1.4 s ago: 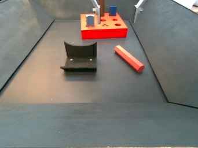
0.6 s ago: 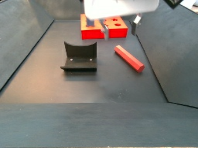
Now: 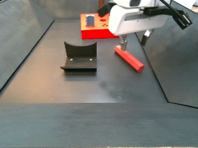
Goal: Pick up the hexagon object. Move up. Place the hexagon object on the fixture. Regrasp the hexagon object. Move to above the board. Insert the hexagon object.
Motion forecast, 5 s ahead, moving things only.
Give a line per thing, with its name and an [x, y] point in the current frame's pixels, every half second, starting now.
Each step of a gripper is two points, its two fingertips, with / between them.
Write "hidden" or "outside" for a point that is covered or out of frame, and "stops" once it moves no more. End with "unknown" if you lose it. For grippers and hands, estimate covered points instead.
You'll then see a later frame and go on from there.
red hexagonal peg: [129, 59] [129, 59] [129, 59] [129, 59] [129, 59] [130, 56] [131, 53] [131, 49] [134, 37] [137, 23] [135, 15]
gripper: [124, 50]/[141, 45] [121, 55]/[137, 50] [120, 60]/[137, 55] [119, 62]/[135, 57] [123, 60]/[130, 58] [123, 60]/[130, 58] [123, 60]/[131, 58] [124, 51]/[132, 49] [125, 40]/[134, 39] [128, 27]/[137, 25] [127, 17]/[138, 16]

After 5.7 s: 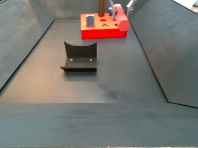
red hexagonal peg: [121, 17] [112, 17] [102, 15] [93, 15] [86, 16] [81, 21] [80, 32] [80, 44] [80, 47] stops
gripper: [113, 19]/[124, 19] [104, 20]/[115, 20] [95, 16]/[107, 17] [87, 14]/[99, 15] [80, 13]/[92, 13] [74, 16]/[86, 16] [75, 36]/[86, 36] [75, 47]/[85, 47] [69, 47]/[91, 47] [66, 33]/[89, 33] [63, 17]/[89, 16]

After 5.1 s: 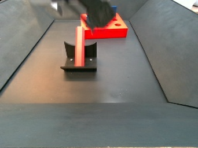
red hexagonal peg: [80, 47] [80, 47] [80, 47] [80, 47] [80, 47] [80, 47] [80, 47] [80, 47] [80, 47] [80, 45] [79, 32]
gripper: [62, 11]/[88, 11] outside outside outside outside outside outside [66, 7]/[91, 5] [68, 26]/[91, 25] [74, 39]/[87, 39] [74, 23]/[84, 23]

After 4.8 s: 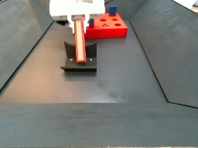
red hexagonal peg: [80, 41] [77, 17] [73, 6] hidden hidden hidden hidden hidden hidden hidden [118, 6]
gripper: [75, 33]/[85, 32] [72, 11]/[83, 11] outside outside outside outside outside outside outside outside outside

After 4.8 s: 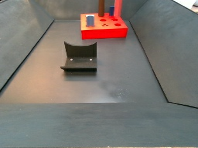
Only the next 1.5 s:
red hexagonal peg: [118, 5] [118, 7] [118, 9] [118, 12]
gripper: outside outside outside/[124, 1] [114, 7]/[121, 8]

